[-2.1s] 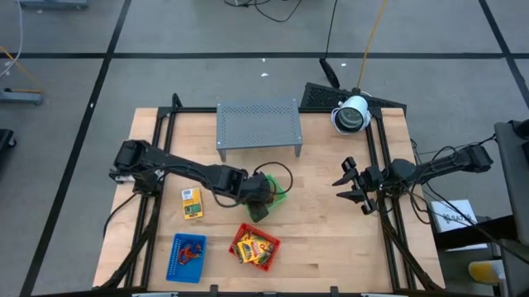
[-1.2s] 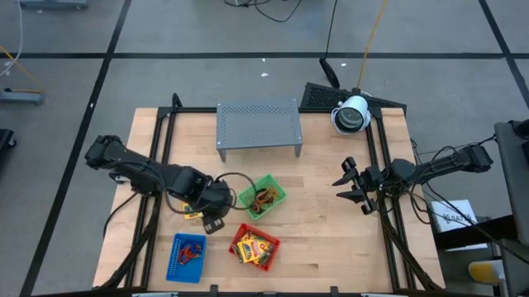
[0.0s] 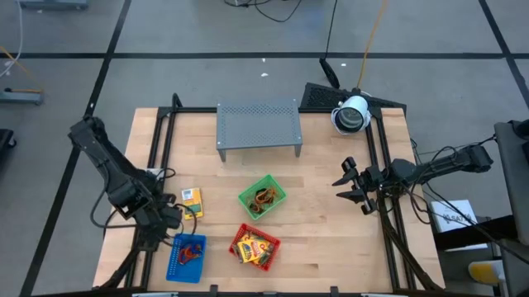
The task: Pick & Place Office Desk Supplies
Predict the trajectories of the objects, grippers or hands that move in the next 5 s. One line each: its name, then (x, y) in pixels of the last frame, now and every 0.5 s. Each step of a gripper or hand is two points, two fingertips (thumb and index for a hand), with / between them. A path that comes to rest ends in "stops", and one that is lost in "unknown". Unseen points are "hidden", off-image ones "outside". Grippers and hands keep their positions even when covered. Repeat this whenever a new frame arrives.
blue plastic basket: (186, 257) (186, 257) (186, 257) (186, 257) (186, 259) (186, 257) (192, 238) (210, 207) (232, 162) (229, 130) (227, 120)
red-handled scissors: (188, 253) (188, 253) (188, 253) (188, 253) (188, 255) (187, 253) (191, 235) (208, 206) (232, 166) (228, 136) (227, 127)
human hand: outside outside outside outside outside outside outside outside outside (187, 295)/(189, 277) (186, 274)/(188, 258)
robot's left gripper: (173, 226)/(169, 239) (180, 232)/(176, 244) (187, 232)/(183, 244) (190, 235)/(186, 247) (188, 238)/(188, 239) (185, 241)/(185, 241) (187, 219)/(186, 219) (202, 190)/(202, 191) (226, 145)/(226, 145) (219, 114)/(219, 114) (214, 103)/(214, 103)

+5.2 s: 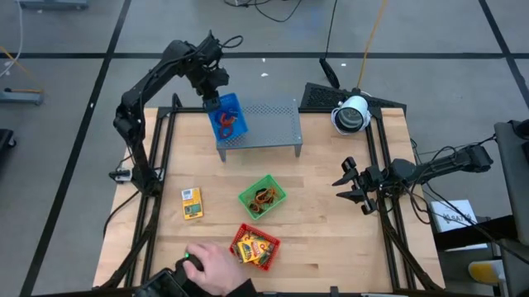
human hand: (186, 263)/(187, 248) (192, 261)/(192, 247) (197, 259)/(197, 245) (198, 260)/(199, 246) (186, 276)/(188, 259) outside outside outside outside outside outside
robot's left gripper: (217, 105)/(217, 105) (223, 107)/(224, 107) (220, 106)/(220, 106) (216, 98)/(218, 104) (220, 101)/(222, 108) (215, 108)/(217, 115) (222, 136)/(226, 142) (212, 163)/(216, 171) (202, 190)/(203, 199) (197, 214)/(198, 223) (195, 212)/(199, 220)

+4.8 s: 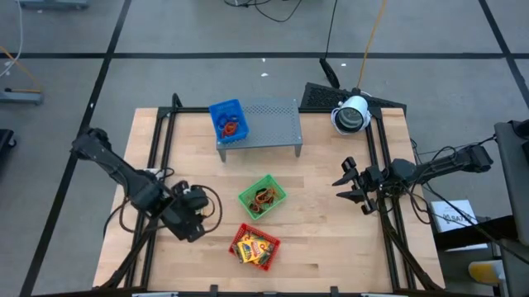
robot's left gripper: (202, 208)/(205, 217) (189, 214)/(192, 222) (192, 218)/(195, 225) (192, 218)/(195, 225) (194, 214)/(196, 222) (193, 216)/(196, 223) (194, 215)/(196, 222) (197, 211)/(199, 219) (199, 213)/(201, 221) (199, 219)/(199, 219) (197, 223)/(197, 223)

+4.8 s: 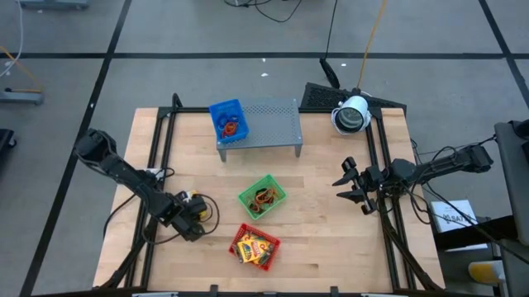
yellow crayon box: (196, 205) (199, 208) (210, 210) (226, 211) (256, 232) (284, 259) (283, 249) (274, 243) (271, 247) (268, 248) (267, 248)
robot's left gripper: (197, 220)/(197, 220) (199, 223)/(199, 223) (212, 219)/(212, 219) (225, 221)/(225, 221) (242, 237)/(242, 237) (276, 284)/(276, 284) (275, 266)/(275, 266) (265, 256)/(265, 256) (264, 258)/(264, 258) (264, 254)/(264, 254) (262, 254)/(262, 254)

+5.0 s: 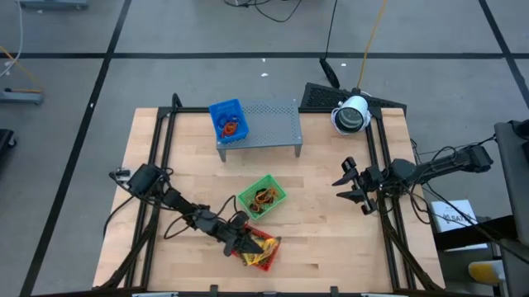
yellow crayon box: (267, 248) (267, 248) (266, 247) (264, 247) (263, 246) (262, 245) (259, 241) (256, 237) (252, 236) (253, 242) (254, 243)
robot's left gripper: (262, 254)/(262, 254) (262, 255)/(262, 255) (260, 254)/(260, 254) (259, 253)/(259, 253) (256, 250)/(256, 250) (253, 249)/(253, 249) (252, 248)/(252, 254) (251, 246)/(252, 255) (239, 238)/(241, 248) (238, 245)/(239, 256) (236, 249)/(236, 261)

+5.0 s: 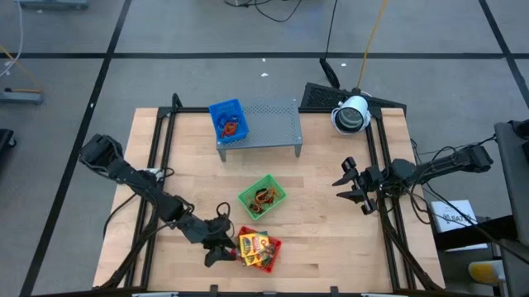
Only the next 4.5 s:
robot's left gripper: (236, 249)/(236, 261) (243, 237)/(244, 250) (249, 233)/(252, 246) (253, 228)/(255, 244) (255, 226)/(257, 241) (259, 231)/(261, 246) (260, 237)/(262, 252) (260, 241)/(261, 256) (258, 240)/(255, 256) (253, 238)/(248, 253)

